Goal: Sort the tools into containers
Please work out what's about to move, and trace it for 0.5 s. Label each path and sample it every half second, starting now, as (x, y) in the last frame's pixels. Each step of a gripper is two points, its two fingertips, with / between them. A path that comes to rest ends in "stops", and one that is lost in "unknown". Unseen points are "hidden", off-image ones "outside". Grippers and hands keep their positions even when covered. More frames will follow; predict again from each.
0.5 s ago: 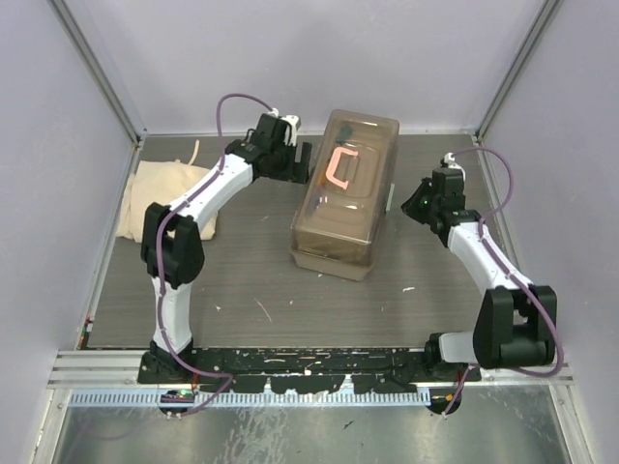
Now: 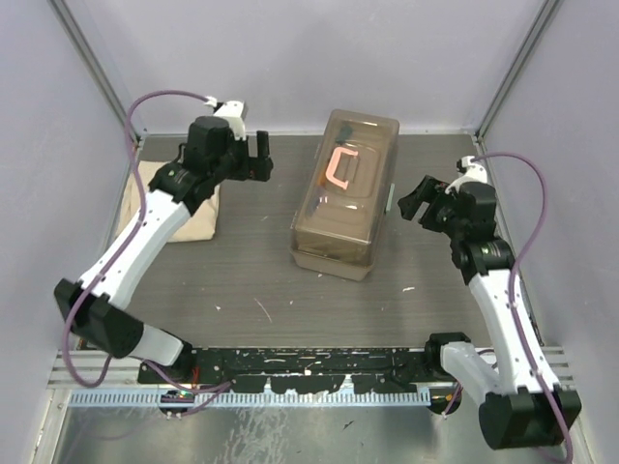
robot's left gripper: (237, 160)/(272, 163) (181, 216)/(219, 211)
robot's right gripper: (401, 201)/(428, 210) (425, 225)/(459, 238)

